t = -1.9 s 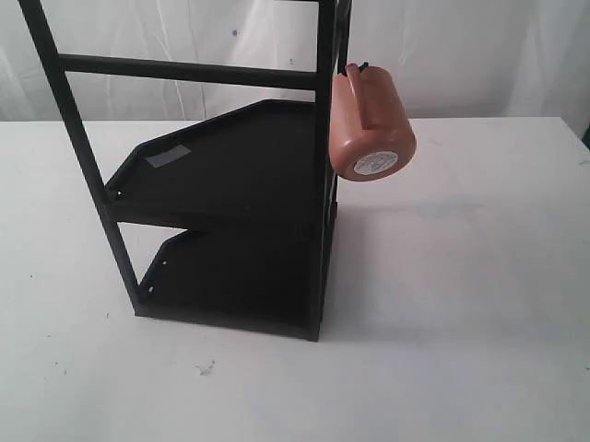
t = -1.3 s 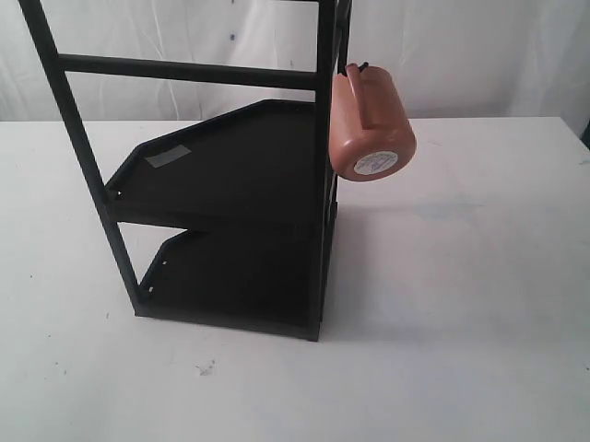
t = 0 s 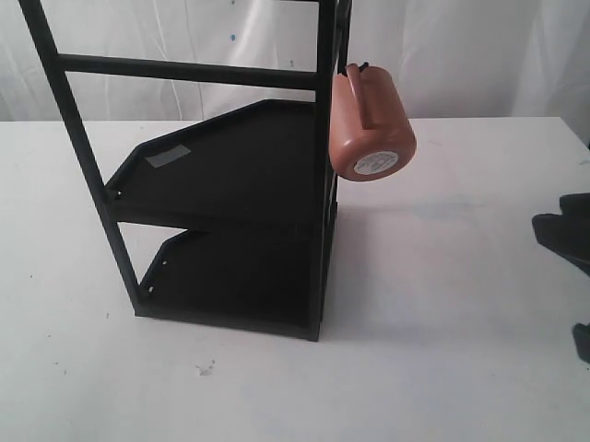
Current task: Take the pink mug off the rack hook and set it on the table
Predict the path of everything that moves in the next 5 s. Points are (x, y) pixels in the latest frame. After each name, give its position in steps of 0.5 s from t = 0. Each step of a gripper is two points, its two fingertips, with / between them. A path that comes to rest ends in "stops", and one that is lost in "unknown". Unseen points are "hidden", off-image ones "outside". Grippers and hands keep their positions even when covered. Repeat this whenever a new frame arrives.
robot's right gripper: (544, 229)/(567, 210) (442, 200)/(478, 150) (457, 171)/(498, 130) (443, 224)/(476, 175) (489, 249)/(526, 205) (519, 183)/(572, 161) (339, 137)/(382, 96) (350, 121)/(394, 88) (344, 114)/(388, 81) (337, 114)/(376, 75) (336, 107)/(374, 70)

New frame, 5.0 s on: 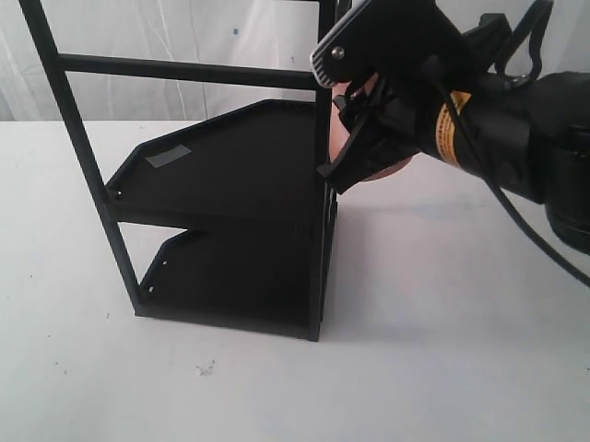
pink mug: (371, 123) (371, 123) (364, 120) (368, 122) (358, 116) (360, 110) (390, 132) (437, 172) (484, 213) (476, 220) (454, 220)
robot's right gripper: (336, 107)/(374, 70) (337, 116)/(373, 81) (346, 114)/(383, 80) (337, 100)/(371, 68) (359, 86)/(370, 76) (362, 84)/(373, 75) (373, 67)/(385, 58) (449, 65)/(464, 57) (517, 197)/(533, 195) (476, 170)/(489, 170) (441, 185)/(452, 183)

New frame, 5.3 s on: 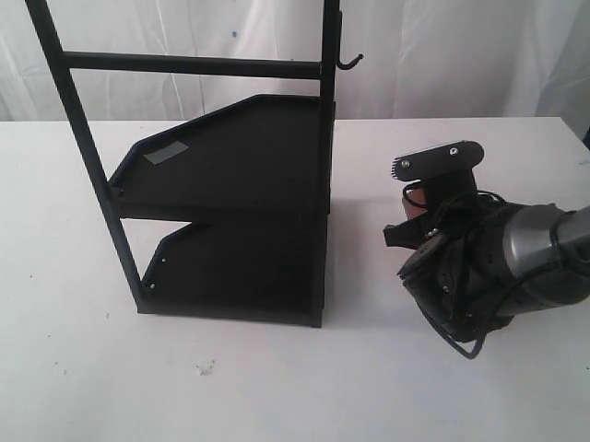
pink mug: (441, 219) (425, 236) (419, 245) (414, 245) (407, 243) stops
robot's right gripper: (455, 209)/(466, 208) (466, 235)/(474, 233) (466, 242)/(475, 241) (448, 267)/(470, 263) (430, 260)/(467, 253) (444, 283)/(483, 275) (406, 237)/(445, 228) (464, 163)/(464, 163) (520, 133)/(520, 133) (514, 118)/(514, 118) (550, 272)/(550, 272)

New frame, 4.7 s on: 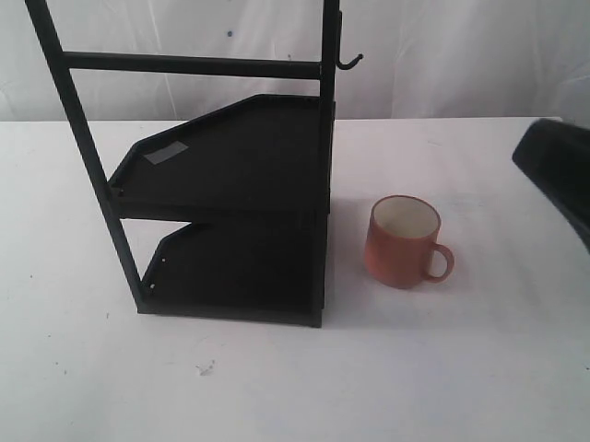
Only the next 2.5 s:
robot's right gripper: (527, 130)/(527, 130) (575, 312)/(575, 312) outside outside stops

